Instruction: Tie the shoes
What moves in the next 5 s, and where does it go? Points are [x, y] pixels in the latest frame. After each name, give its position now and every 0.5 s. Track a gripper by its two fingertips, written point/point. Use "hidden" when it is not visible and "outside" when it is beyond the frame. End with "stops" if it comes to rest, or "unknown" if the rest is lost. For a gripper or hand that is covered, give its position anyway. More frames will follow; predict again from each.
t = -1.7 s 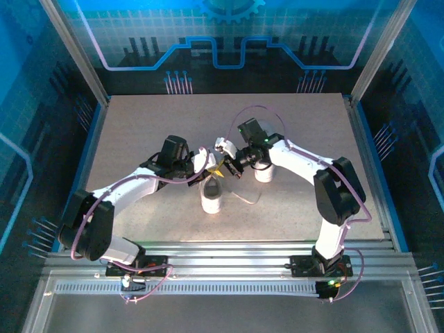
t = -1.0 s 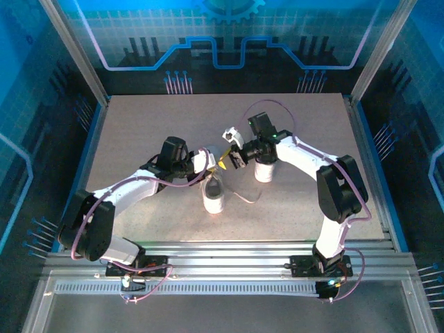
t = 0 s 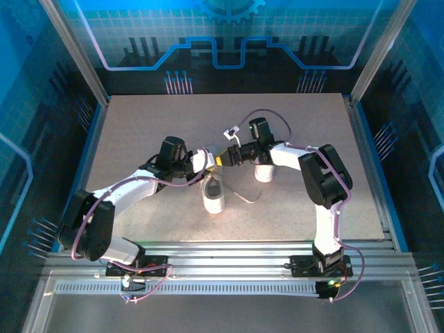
robot's right gripper: [215, 162]/[216, 160] [217, 168]/[218, 166] [218, 170]/[219, 166] [216, 170]/[216, 163] [215, 172]/[215, 169] [219, 171]/[219, 171] [222, 177]/[223, 170] [218, 168]/[219, 159] [215, 173]/[215, 164] [215, 170]/[215, 170] [219, 170]/[219, 170]

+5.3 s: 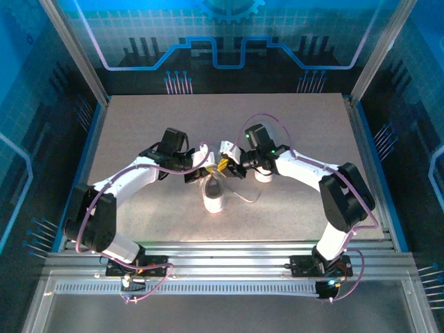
robot's right gripper: [219, 170]/[219, 168] [215, 170]/[216, 163] [215, 168]/[215, 168] [219, 170]/[219, 170] [219, 166]/[219, 166] [221, 167]/[221, 167] [221, 167]/[221, 167] [223, 171]/[223, 171] [223, 173]/[223, 173] [223, 175]/[223, 175] [222, 177]/[222, 177]

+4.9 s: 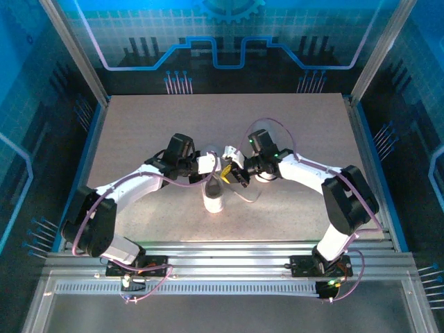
robot's right gripper: [222, 177]/[222, 177] [226, 160]/[228, 157] [216, 160]/[218, 157] [215, 160]/[216, 159] [216, 164]/[217, 163] [217, 169]/[218, 168] [217, 169]/[217, 167] [220, 167]/[220, 167] [223, 164]/[223, 164] [218, 165]/[219, 162] [218, 166]/[218, 164]

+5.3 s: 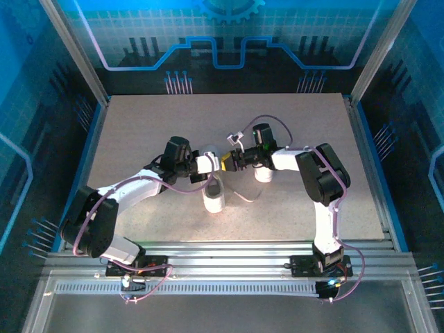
robot's right gripper: [218, 166]/[218, 164] [218, 165]/[218, 162] [217, 170]/[217, 167] [224, 163]/[224, 163] [222, 173]/[225, 166] [217, 171]/[220, 163] [215, 167]/[215, 166] [215, 171]/[218, 165] [225, 165]/[228, 157] [221, 166]/[222, 159] [219, 165]/[219, 164]

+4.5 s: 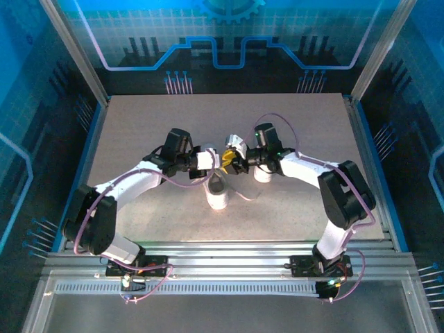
robot's right gripper: [221, 166]/[222, 159] [219, 165]/[219, 164] [220, 167]/[220, 167] [222, 165]/[222, 165] [222, 166]/[222, 166] [222, 168]/[222, 168] [221, 172]/[221, 172] [228, 169]/[229, 166] [222, 159]/[224, 155] [220, 169]/[221, 162] [216, 174]/[217, 166]

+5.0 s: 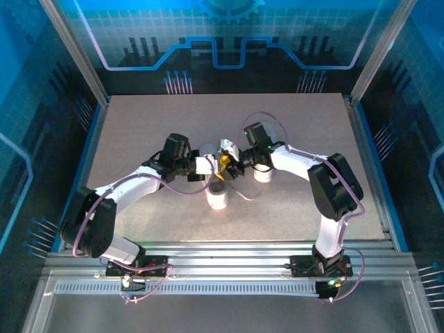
robot's right gripper: [216, 174]/[217, 166] [217, 169]/[217, 167] [219, 168]/[219, 167] [221, 169]/[221, 169] [222, 169]/[222, 169] [224, 170]/[224, 170] [222, 169]/[222, 169] [222, 170]/[223, 169] [234, 164]/[236, 160] [228, 160]/[230, 157] [226, 162]/[226, 158]

